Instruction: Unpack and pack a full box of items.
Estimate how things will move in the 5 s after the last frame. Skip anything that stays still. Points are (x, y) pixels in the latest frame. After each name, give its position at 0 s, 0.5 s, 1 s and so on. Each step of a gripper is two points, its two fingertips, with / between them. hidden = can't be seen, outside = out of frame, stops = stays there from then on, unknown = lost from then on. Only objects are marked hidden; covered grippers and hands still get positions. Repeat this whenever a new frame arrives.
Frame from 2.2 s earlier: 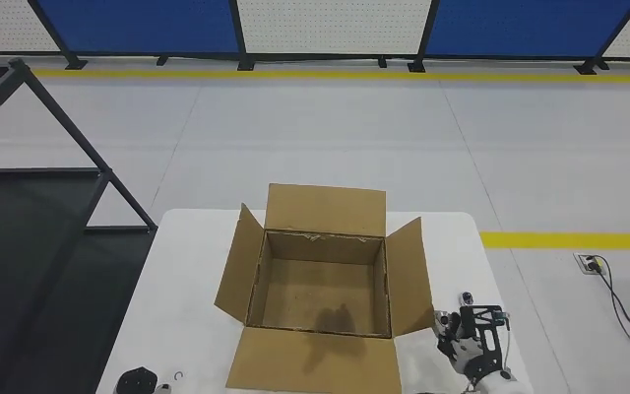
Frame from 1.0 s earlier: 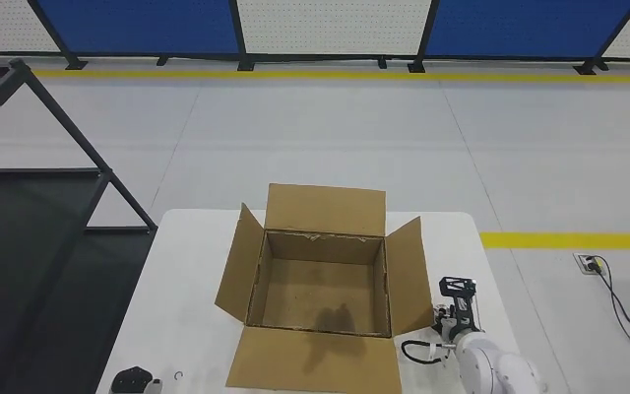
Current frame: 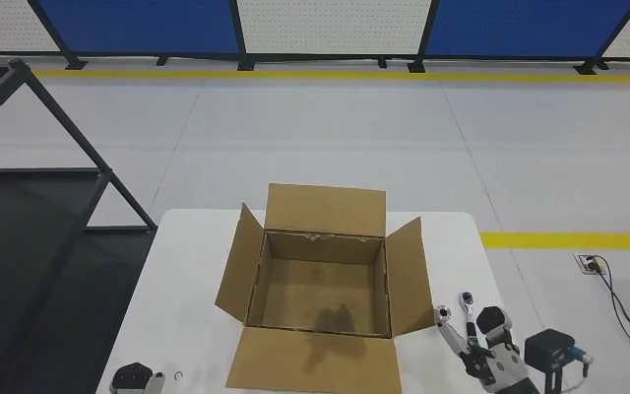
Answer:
open cardboard box: (321, 291) (321, 291) (307, 288) (300, 289) (303, 295) (307, 301) (309, 301) (311, 301) (309, 300) stops
right gripper: (437, 321)/(491, 310) (399, 324)/(450, 303) (384, 314)/(416, 301) (391, 306)/(409, 301) (401, 303)/(418, 300) (407, 303)/(425, 299) (398, 310)/(429, 299) (380, 317)/(424, 298) (362, 309)/(401, 289) (377, 285)/(392, 288) (388, 281)/(396, 288)

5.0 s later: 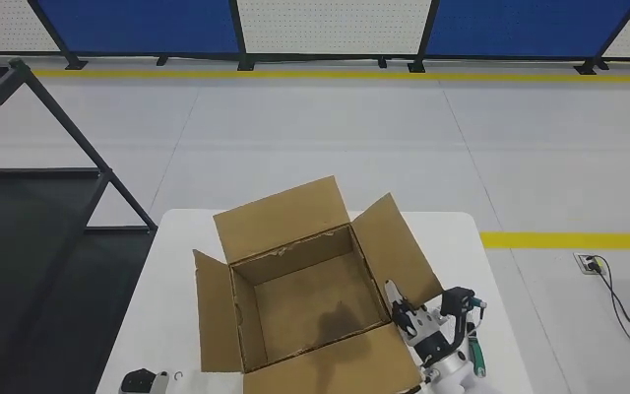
open cardboard box: (306, 296) (305, 296) (308, 295) (319, 289) (323, 287) (320, 290) (320, 290) (320, 290) (322, 290) (325, 287) (327, 282)
left gripper: (140, 372)/(164, 373) (141, 374)/(165, 374) (145, 375)/(169, 373) (147, 375)/(171, 371) (150, 379)/(172, 372) (154, 384)/(173, 374) (154, 384)/(173, 374) (154, 384)/(173, 374) (151, 381)/(173, 374) (144, 375)/(174, 371) (137, 369)/(177, 367)
right gripper: (388, 281)/(396, 288) (387, 284)/(395, 290) (392, 284)/(399, 290) (406, 284)/(411, 290) (412, 284)/(416, 291) (408, 285)/(412, 291) (408, 285)/(412, 291) (408, 285)/(412, 291) (411, 284)/(415, 291) (415, 283)/(419, 290) (418, 282)/(422, 289)

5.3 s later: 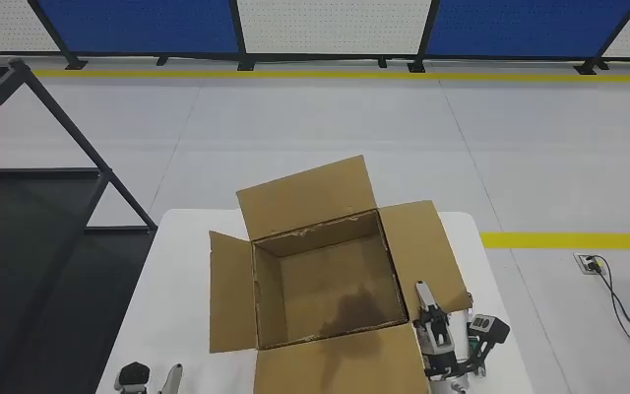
left gripper: (133, 365)/(179, 364) (135, 352)/(196, 356) (144, 328)/(208, 335) (168, 315)/(220, 335) (193, 301)/(232, 335) (194, 296)/(227, 324) (185, 291)/(224, 313) (179, 286)/(222, 303) (185, 295)/(230, 309) (193, 303)/(239, 315) (194, 295)/(240, 303)
right gripper: (419, 282)/(423, 289) (417, 282)/(421, 289) (414, 282)/(418, 289) (411, 282)/(416, 288) (408, 282)/(413, 288) (408, 280)/(412, 287) (408, 279)/(413, 286) (408, 278)/(413, 285) stops

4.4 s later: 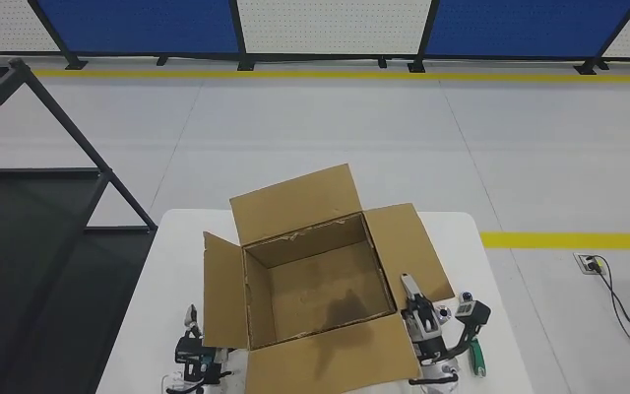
open cardboard box: (317, 280) (322, 279) (324, 278) (331, 274) (336, 269) (337, 264) (335, 260) (331, 261) (335, 260) stops
left gripper: (192, 304)/(238, 317) (196, 296)/(240, 305) (188, 292)/(239, 295) (163, 293)/(221, 283) (153, 295)/(211, 282) (146, 305)/(206, 293) (137, 320)/(197, 310) (139, 325)/(192, 322) (138, 322)/(184, 318) (145, 316)/(191, 313) (168, 301)/(215, 305)
right gripper: (404, 275)/(408, 282) (407, 274)/(411, 281) (408, 274)/(413, 281) (417, 273)/(421, 280) (422, 273)/(426, 279) (426, 272)/(429, 278) (427, 271)/(429, 278) (429, 271)/(431, 278) (434, 269)/(435, 276) (438, 267)/(439, 274) (448, 269)/(447, 276)

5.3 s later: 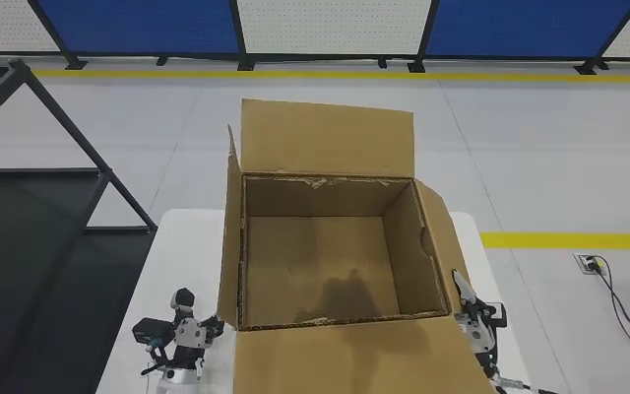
open cardboard box: (336, 256) (331, 264) (327, 271) (333, 270) (340, 262) (341, 258) (330, 262) (323, 266) (314, 272) (314, 281) (310, 280)
clear plastic bag: hidden hidden hidden (219, 268) (199, 267) (160, 267) (116, 282) (101, 285) (109, 287) (120, 289) (125, 291)
left gripper: (182, 292)/(229, 300) (192, 278)/(224, 284) (202, 264)/(218, 267) (214, 259)/(221, 261) (190, 260)/(194, 259) (146, 260)/(151, 258) (90, 277)/(94, 271) (67, 281)/(71, 274) (73, 282)/(78, 275) (88, 284)/(93, 278) (94, 285)/(99, 279)
right gripper: (454, 270)/(452, 277) (452, 272)/(450, 279) (450, 274)/(449, 281) (454, 276)/(453, 282) (458, 274)/(456, 281) (450, 272)/(449, 279) (422, 273)/(424, 279) (408, 278)/(411, 284) (407, 280)/(404, 290) (424, 286)/(401, 310) (397, 286)/(389, 316)

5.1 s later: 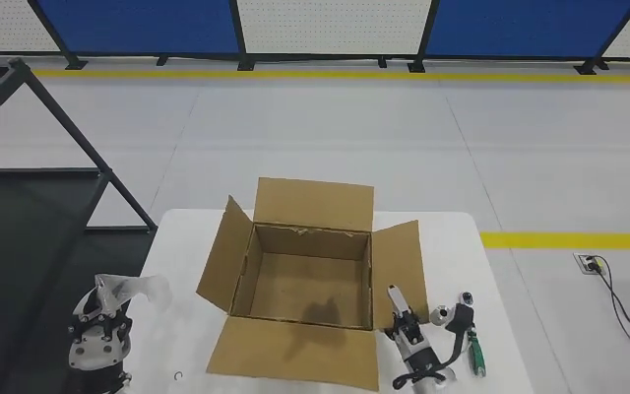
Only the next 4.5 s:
clear plastic bag: (126, 292) (129, 291) (136, 290) (145, 290) (154, 290) (159, 289) (156, 288) (148, 289) (135, 295) (122, 302)
metal socket: (442, 315) (442, 315) (442, 315) (442, 315) (442, 315) (441, 313) (462, 282) (431, 250) (377, 251) (321, 260)
left gripper: (96, 286)/(100, 280) (99, 285)/(104, 279) (107, 284)/(112, 277) (117, 283)/(122, 276) (127, 283)/(132, 276) (133, 280)/(138, 274) (131, 280)/(136, 273) (121, 282)/(126, 276) (108, 290)/(113, 284) (95, 299)/(100, 294)
right gripper: (392, 287)/(387, 317) (430, 285)/(421, 313) (452, 284)/(445, 306) (441, 300)/(447, 304) (430, 317)/(449, 302) (431, 314)/(448, 304) (450, 280)/(466, 274) (410, 246)/(439, 240) (361, 249)/(384, 242) (312, 262)/(326, 253)

